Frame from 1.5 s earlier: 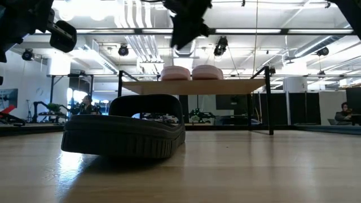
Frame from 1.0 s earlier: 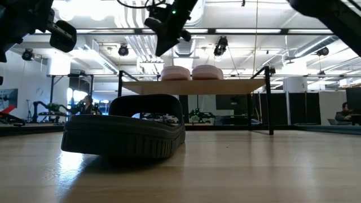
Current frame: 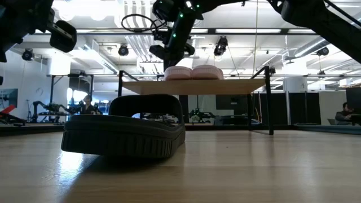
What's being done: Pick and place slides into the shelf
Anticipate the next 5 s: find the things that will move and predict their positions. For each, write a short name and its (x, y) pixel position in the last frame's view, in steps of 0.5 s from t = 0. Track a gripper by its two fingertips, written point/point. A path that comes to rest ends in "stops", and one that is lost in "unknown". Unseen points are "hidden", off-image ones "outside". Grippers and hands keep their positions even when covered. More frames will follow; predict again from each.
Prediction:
black slide sandal: (124, 127) (124, 127) (124, 127) (124, 127) (124, 127) (124, 127) (124, 127) (125, 127) (159, 105) (193, 83) (211, 95)
robot's right gripper: (165, 71)/(165, 71) (150, 37)/(150, 37) (144, 32)/(144, 32) (139, 26)/(139, 26) (159, 30)/(159, 31) (185, 36)/(184, 37) (150, 56)/(152, 55) (150, 99)/(155, 91) (162, 107)/(164, 105) (199, 75)/(199, 75) (223, 90)/(224, 90)

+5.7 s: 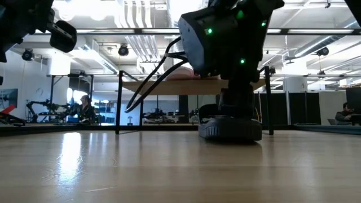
robot's left gripper: outside outside outside outside outside (82, 3)/(82, 3) outside outside outside outside outside
robot's right gripper: (232, 111)/(234, 102) (173, 60)/(180, 56) (129, 12)/(144, 24) outside outside outside outside outside outside outside outside

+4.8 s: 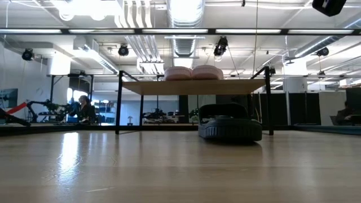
robot's left gripper: outside outside outside outside outside outside (125, 80)/(125, 80) (168, 94)/(168, 94) (164, 93)/(165, 101) (138, 44)/(141, 37) outside
robot's right gripper: outside outside outside outside/(306, 6) outside/(305, 7) (305, 4)/(304, 12) (304, 5)/(304, 13) (302, 14)/(302, 22) (304, 21)/(305, 29) (304, 15)/(305, 24) outside

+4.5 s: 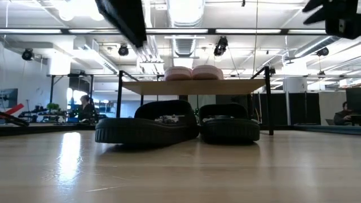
black slide sandal: (229, 123) (229, 123) (229, 123) (229, 123) (229, 123) (229, 123) (229, 123) (229, 123) (224, 123) (217, 123) (217, 123)
black slide sandal: (148, 124) (148, 124) (148, 124) (160, 124) (169, 123) (173, 123) stops
robot's left gripper: (138, 44)/(141, 37) outside (56, 34)/(55, 32) (136, 108)/(136, 108) (185, 110)/(185, 110) (190, 79)/(190, 79) outside outside outside outside (67, 7)/(67, 7)
robot's right gripper: (304, 15)/(305, 24) outside outside outside outside outside/(286, 3) (292, 73)/(292, 73) (263, 118)/(263, 118) (226, 142)/(226, 142) (212, 124)/(212, 124) (212, 105)/(212, 105)

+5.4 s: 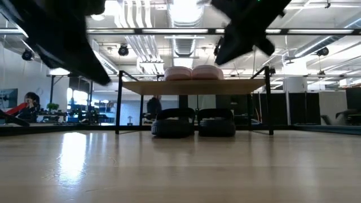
robot's left gripper: (104, 67)/(104, 67) (146, 103)/(146, 103) (158, 109)/(158, 109) (173, 130)/(173, 130) (175, 126)/(175, 126) (178, 75)/(178, 75) (118, 10)/(118, 10) (101, 66)/(101, 66) (115, 78)/(115, 78) (128, 80)/(128, 80) (120, 72)/(120, 72)
robot's right gripper: (214, 70)/(214, 70) (238, 15)/(238, 15) (237, 25)/(237, 25) (240, 30)/(241, 30) (241, 31)/(241, 31) (245, 40)/(245, 40) (248, 31)/(248, 31) (251, 27)/(251, 27) (251, 35)/(251, 35) (255, 39)/(255, 39) (257, 41)/(257, 41)

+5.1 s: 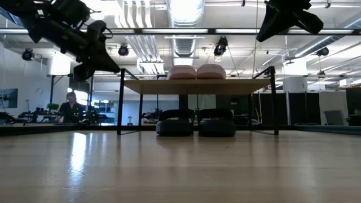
robot's left gripper: (119, 68)/(119, 68) (119, 78)/(119, 78) (127, 74)/(127, 74) (113, 72)/(113, 72) (106, 63)/(106, 63) (107, 69)/(107, 69) (107, 71)/(107, 71) (108, 73)/(108, 73) (108, 35)/(108, 35) outside (87, 13)/(87, 13)
robot's right gripper: (257, 41)/(257, 41) (260, 43)/(260, 43) (264, 46)/(264, 46) (281, 53)/(281, 53) (299, 73)/(299, 73) (279, 79)/(279, 79) (267, 83)/(267, 83) (270, 78)/(270, 78) (271, 53)/(271, 53) outside (270, 3)/(270, 3)

